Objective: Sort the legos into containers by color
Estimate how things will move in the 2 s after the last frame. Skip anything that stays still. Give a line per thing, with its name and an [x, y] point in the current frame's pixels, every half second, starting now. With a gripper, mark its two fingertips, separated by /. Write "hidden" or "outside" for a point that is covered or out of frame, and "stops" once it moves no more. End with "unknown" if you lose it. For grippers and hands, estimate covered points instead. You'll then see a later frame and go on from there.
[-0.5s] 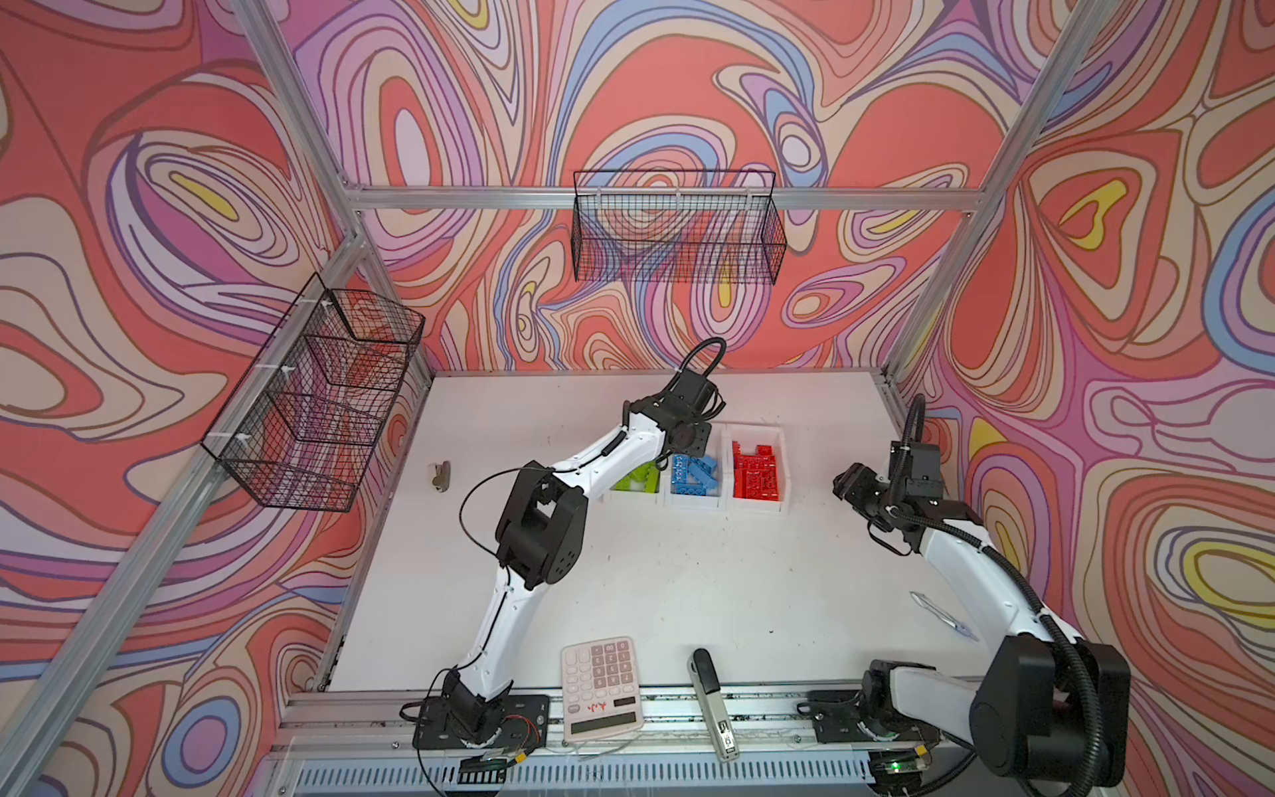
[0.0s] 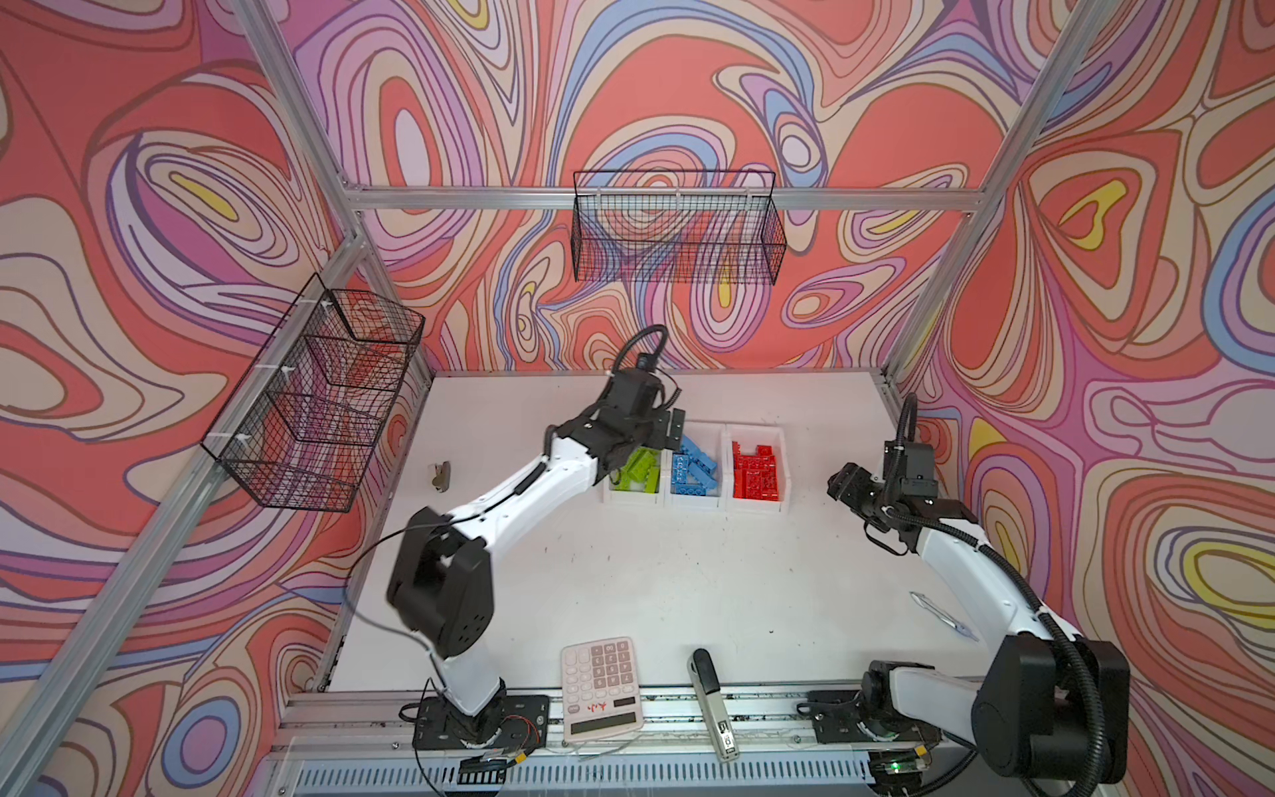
robot's left gripper: [630, 409]/[678, 419] [456, 492]/[512, 478] [446, 530]/[497, 514] [474, 486]/[522, 480] [479, 486]/[528, 481]
robot's right gripper: [830, 480]/[860, 501] [831, 469]/[861, 486] [832, 473]/[869, 484] [810, 462]/[854, 470] [809, 460]/[854, 468]

